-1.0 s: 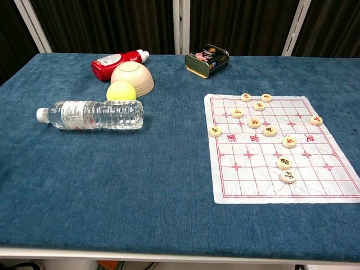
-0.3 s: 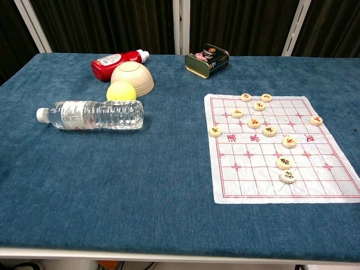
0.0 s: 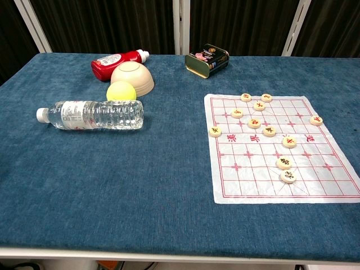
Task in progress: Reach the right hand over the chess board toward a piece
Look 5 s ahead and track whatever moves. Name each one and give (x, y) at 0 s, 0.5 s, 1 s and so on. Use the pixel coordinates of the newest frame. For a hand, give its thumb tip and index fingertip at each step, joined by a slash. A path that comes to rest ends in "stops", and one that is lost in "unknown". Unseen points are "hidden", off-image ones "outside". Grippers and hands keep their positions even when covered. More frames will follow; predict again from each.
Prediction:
round wooden chess piece with black character: (269, 131) (269, 131) (269, 131) (269, 131) (269, 131) (269, 131) (270, 131) (267, 130) (261, 128) (257, 132) (255, 133)
right robot hand: outside (348, 113)/(324, 60) (306, 127)/(289, 97) (284, 136)/(274, 113) (278, 136)/(271, 115) (272, 140)/(266, 121) (271, 139)/(267, 124) (268, 137)/(265, 123) (263, 136)/(259, 121) (259, 138)/(254, 121) (267, 131)/(260, 105)

